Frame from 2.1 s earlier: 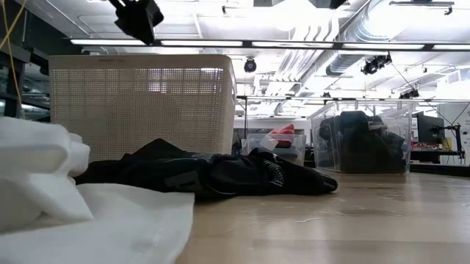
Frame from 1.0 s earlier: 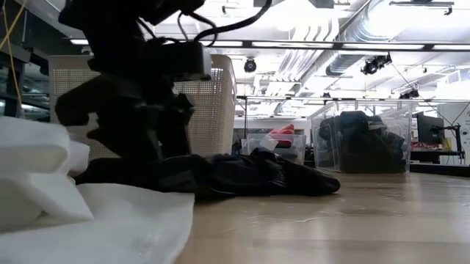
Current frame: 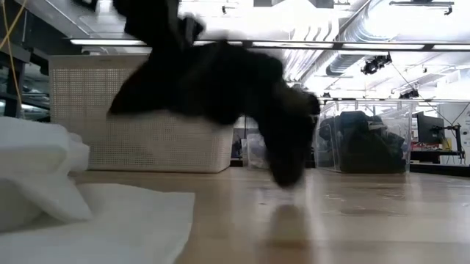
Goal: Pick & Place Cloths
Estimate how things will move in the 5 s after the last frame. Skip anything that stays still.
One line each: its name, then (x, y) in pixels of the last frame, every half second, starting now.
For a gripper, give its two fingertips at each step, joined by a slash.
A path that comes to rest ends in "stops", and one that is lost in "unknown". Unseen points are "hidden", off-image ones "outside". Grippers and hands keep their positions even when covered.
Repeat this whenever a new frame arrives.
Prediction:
black garment: (224, 99) (232, 67) (241, 34) (253, 11) (272, 2) hidden hidden hidden hidden (361, 16) (369, 36)
robot's left gripper: (204, 69)/(203, 69) outside outside outside outside outside outside outside outside outside outside
robot's right gripper: outside outside outside outside outside outside outside outside outside (334, 19)/(335, 19) (354, 38)/(355, 38)

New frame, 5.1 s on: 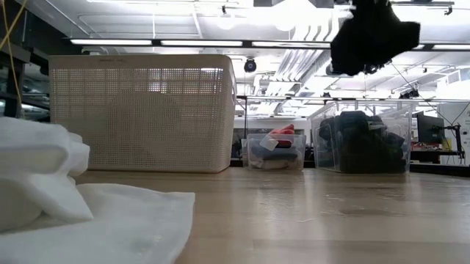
black garment: (371, 41) (367, 71) (358, 103) (360, 121) stops
robot's left gripper: outside outside outside outside outside outside outside outside outside outside (173, 11)/outside
robot's right gripper: (357, 43)/(358, 44) (356, 75)/(356, 75) (348, 108)/(348, 108) (359, 134)/(359, 135) (350, 136)/(352, 136) (349, 109)/(355, 109) (353, 91)/(362, 92) (363, 122)/(364, 122) (360, 107)/(363, 108) (356, 64)/(366, 77) (372, 21)/(377, 41)

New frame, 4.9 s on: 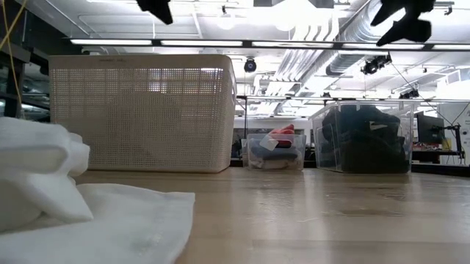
white cloth: (62, 202) (62, 202) (62, 202) (62, 202) (136, 151) (209, 100) (270, 55) (279, 37) (288, 18) (294, 16) (298, 19)
robot's left gripper: (174, 11)/outside (136, 28)/outside (110, 92)/(38, 72) (95, 142)/outside (104, 158)/(70, 155) (145, 141)/(145, 141) (262, 19)/(262, 19) outside outside outside outside
robot's right gripper: (368, 29)/(373, 47) (385, 3)/(385, 27) (381, 4)/(379, 28) (380, 5)/(378, 30) (380, 5)/(378, 30) (380, 5)/(378, 30) outside/(370, 22) outside outside outside/(286, 14) (288, 4)/(288, 6)

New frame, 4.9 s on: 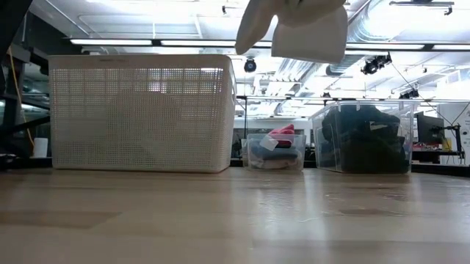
white cloth: (296, 18) (308, 26) (339, 54) (370, 81) (373, 95) (369, 105) (366, 110) (364, 101) stops
robot's left gripper: outside outside outside (249, 2)/outside (236, 13)/outside (234, 14)/outside (233, 15)/outside stops
robot's right gripper: (288, 0)/(288, 9) (296, 17)/(296, 18) (340, 58)/(340, 58) (357, 81)/(358, 81) (355, 117)/(355, 117) (354, 138)/(354, 138) (353, 124)/(354, 124) (348, 109)/(352, 108) (338, 105)/(346, 108) (344, 107)/(350, 108) (347, 101)/(351, 102)

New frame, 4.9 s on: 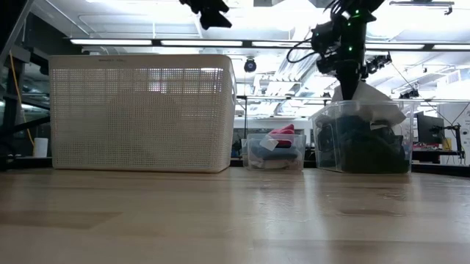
white cloth: (363, 103) (363, 102) (363, 102) (363, 104) (364, 116) stops
robot's left gripper: (232, 16)/(229, 1) (229, 21)/(227, 5) (228, 21)/(228, 5) (229, 21)/(228, 5) (229, 21)/(228, 5) (228, 21)/(228, 5) (228, 22)/(228, 6) (233, 5)/outside outside outside outside
robot's right gripper: (346, 105)/(351, 106) (351, 80)/(358, 82) (328, 58)/(338, 65) (342, 89)/(342, 89) (349, 120)/(349, 120) (356, 128)/(356, 128) (361, 101)/(361, 101) (347, 47)/(347, 47) (335, 4)/(335, 5) outside outside

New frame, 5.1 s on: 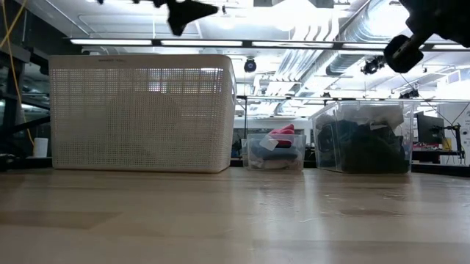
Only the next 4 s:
robot's left gripper: outside outside outside (158, 3)/outside (136, 32)/(110, 1) (131, 39)/(104, 6) (130, 46)/(104, 13) (127, 65)/(102, 35) (118, 93)/(94, 68)
robot's right gripper: outside outside outside outside (400, 6)/(399, 7) (394, 13)/(394, 13) (403, 36)/(403, 36) (406, 40)/(406, 40) (407, 40)/(406, 41)

